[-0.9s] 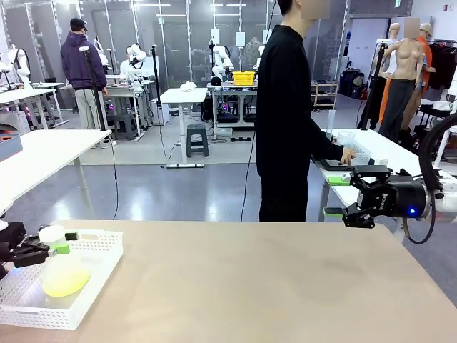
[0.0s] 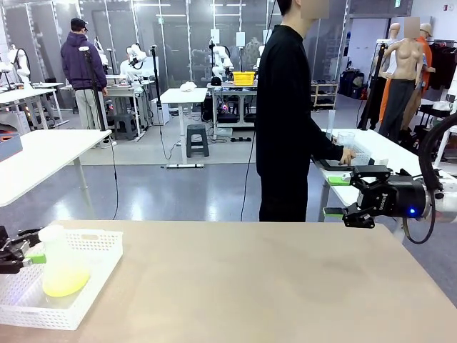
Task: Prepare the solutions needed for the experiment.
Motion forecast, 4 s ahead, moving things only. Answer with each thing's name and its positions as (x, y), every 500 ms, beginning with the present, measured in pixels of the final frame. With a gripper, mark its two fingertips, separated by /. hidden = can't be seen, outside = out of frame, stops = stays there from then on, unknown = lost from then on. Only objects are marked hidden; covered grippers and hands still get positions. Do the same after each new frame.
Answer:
robot's left gripper: (47, 258)/(61, 236) (36, 262)/(50, 239) (31, 264)/(45, 240) (29, 264)/(43, 241) (22, 257)/(31, 236) (23, 258)/(32, 237) (23, 257)/(32, 236) outside/(9, 216) outside/(0, 213)

